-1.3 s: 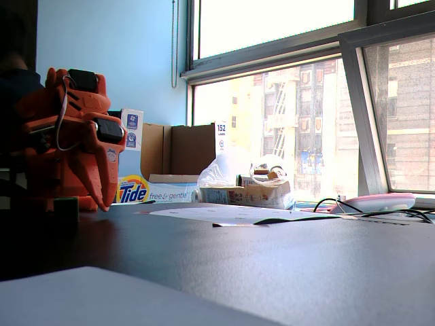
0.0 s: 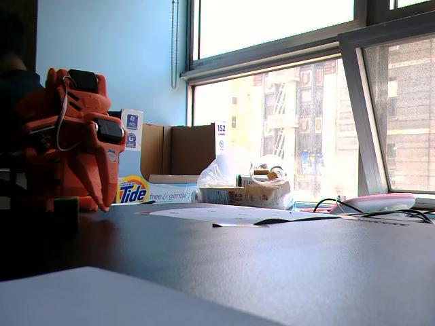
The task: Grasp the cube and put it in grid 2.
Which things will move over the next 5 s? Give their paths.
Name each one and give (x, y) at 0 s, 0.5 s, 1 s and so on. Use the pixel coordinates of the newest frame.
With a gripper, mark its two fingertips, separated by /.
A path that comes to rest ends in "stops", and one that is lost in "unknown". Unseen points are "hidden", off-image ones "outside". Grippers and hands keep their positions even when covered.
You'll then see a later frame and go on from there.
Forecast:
green cube: (66, 210) (66, 210) (66, 210) (66, 210) (66, 210) (66, 210) (66, 210) (66, 210) (116, 154) (198, 116) (245, 159)
orange gripper: (105, 211)/(108, 206) (106, 211)/(109, 206) (107, 211)/(116, 204) (97, 163)/(116, 146) (70, 194)/(77, 178) (66, 207)/(69, 195) (63, 214)/(63, 209) (61, 215)/(60, 214) (106, 160)/(114, 157) (186, 124)/(205, 119) (232, 164)/(255, 163)

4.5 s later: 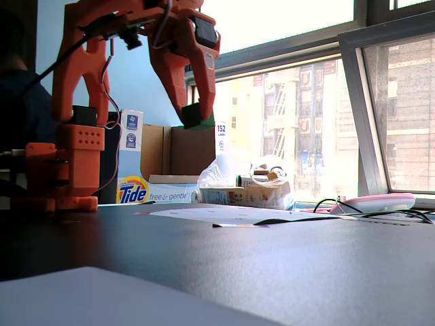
green cube: (198, 116) (245, 159) (273, 168) (270, 193) (269, 209) stops
orange gripper: (186, 124)/(205, 119) (232, 164)/(255, 163) (261, 173)/(283, 172) (258, 198)/(280, 199) (247, 194)/(274, 191) (225, 146)/(263, 129) (203, 98)/(251, 67) (145, 100)/(192, 52) (110, 164)/(142, 133) (106, 200)/(121, 190) (103, 202)/(107, 200)

